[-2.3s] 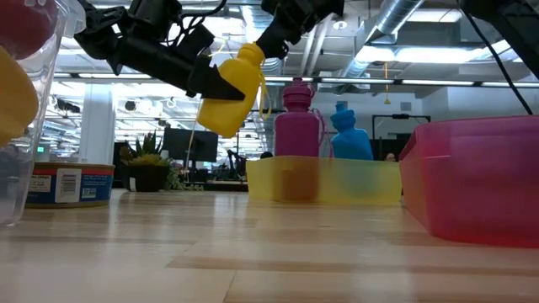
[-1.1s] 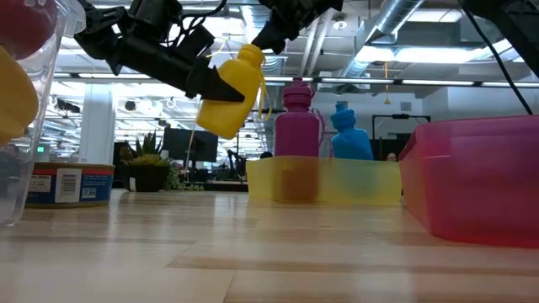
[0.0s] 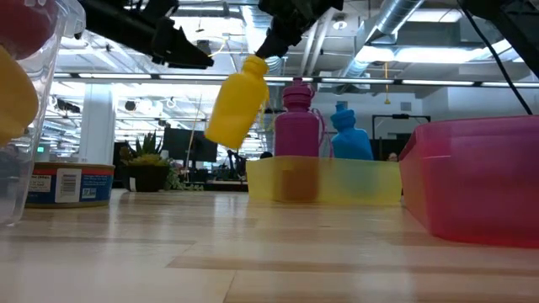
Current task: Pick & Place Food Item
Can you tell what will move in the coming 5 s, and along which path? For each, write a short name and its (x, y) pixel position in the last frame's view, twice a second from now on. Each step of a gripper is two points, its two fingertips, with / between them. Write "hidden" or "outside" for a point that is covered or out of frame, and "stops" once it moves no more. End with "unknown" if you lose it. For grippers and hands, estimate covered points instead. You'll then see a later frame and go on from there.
yellow water bottle: (237, 104) (252, 106) (266, 108) (280, 109) (283, 125) (285, 139) (286, 150) stops
robot's left gripper: (208, 68)/(214, 66) (197, 59)/(203, 55) stops
robot's right gripper: (256, 55)/(255, 56) (265, 69)/(265, 69) (277, 62)/(276, 63) (287, 61)/(286, 62) (289, 76)/(289, 77) (290, 93)/(289, 94) (290, 102)/(289, 103) (286, 105)/(285, 106) (289, 105)/(286, 110) (285, 90)/(282, 96) outside/(247, 5)

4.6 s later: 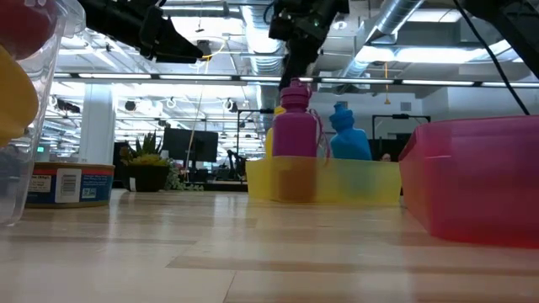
robot's left gripper: (196, 62)/(202, 57) (195, 62)/(202, 59) (194, 65)/(201, 61) (193, 68)/(199, 64) (179, 103)/(187, 91) (147, 119)/(152, 94) (105, 162)/(102, 147) (109, 168)/(103, 161) (109, 168)/(100, 162) (95, 190)/(84, 186) (120, 158)/(111, 149)
robot's right gripper: (284, 85)/(281, 92) outside outside outside outside (430, 40)/(424, 46) stops

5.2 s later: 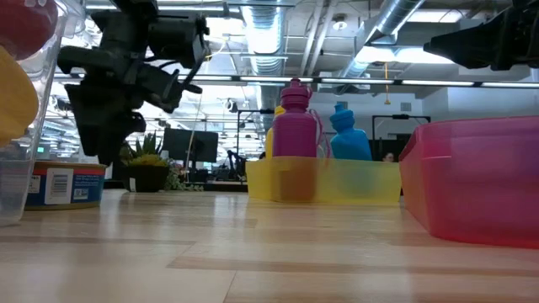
blue and red tuna can: (56, 186) (73, 183) (130, 171) (131, 170) (130, 170) (126, 170) (127, 170) (123, 170) (118, 169) (127, 158) (189, 100)
robot's left gripper: (105, 164)/(92, 154) (119, 179)/(107, 173) (178, 174)/(175, 171) (184, 130)/(187, 122) (127, 129)/(157, 116) (118, 142)/(163, 127) (123, 132)/(164, 115) (105, 139)/(148, 129) (107, 163)/(153, 152) (121, 166)/(142, 159) (180, 108)/(190, 94)
robot's right gripper: (431, 41)/(425, 46) (431, 42)/(425, 47) (430, 39)/(425, 44) (428, 28)/(423, 34) (427, 28)/(421, 32) (427, 33)/(421, 36) (427, 37)/(421, 38) (427, 37)/(421, 39) (427, 40)/(421, 41) (426, 39)/(420, 42) (426, 10)/(415, 23)

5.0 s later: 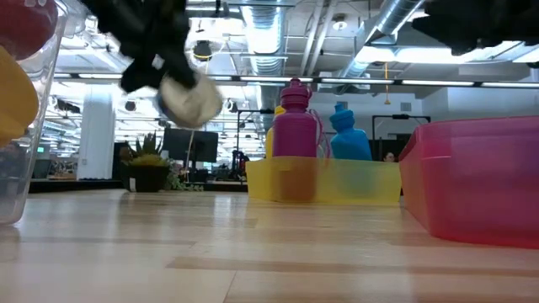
blue and red tuna can: (189, 100) (276, 19) (296, 9) (296, 7) (298, 13) (299, 20) (300, 22) (356, 23) (425, 24) (484, 34) (500, 76)
robot's left gripper: (180, 108)/(190, 94) (265, 17)/(267, 1) (291, 3)/outside (292, 7)/outside (292, 16)/(291, 0) (293, 22)/(293, 7) (293, 24)/(292, 8) outside outside (216, 6)/outside (213, 6)/outside
robot's right gripper: (426, 10)/(415, 23) (370, 25)/(364, 43) (331, 7)/(320, 36) outside/(315, 26) outside/(317, 17) outside/(295, 27) (305, 6)/(298, 24) (319, 4)/(310, 26) (400, 29)/(388, 55) outside/(479, 39) (537, 46)/(510, 101)

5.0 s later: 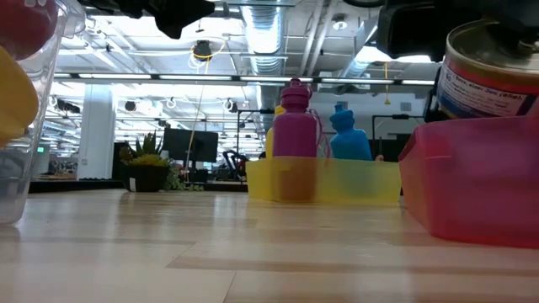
blue and red tuna can: (500, 76) (475, 105) (497, 101) (503, 102) stops
robot's left gripper: (213, 6)/outside (213, 7)/outside (212, 9)/outside outside (193, 2)/outside (139, 36)/(95, 1) (155, 45)/(124, 14) (166, 61)/(145, 35) (170, 81)/(156, 59) (166, 89)/(150, 65) (159, 66)/(137, 40)
robot's right gripper: (537, 46)/(510, 101) (495, 82)/(473, 151) (469, 66)/(453, 123) outside outside outside outside/(461, 9) (467, 32)/(435, 50) (420, 79)/(411, 92) (417, 101)/(408, 113) (417, 101)/(408, 113)

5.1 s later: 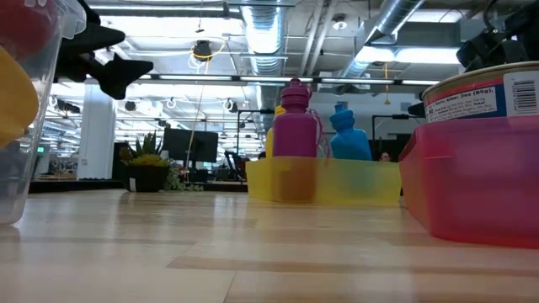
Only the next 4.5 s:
robot's left gripper: (154, 66)/(129, 40) (141, 67)/(112, 38) (143, 76)/(116, 45) (144, 89)/(119, 60) (145, 96)/(119, 68) stops

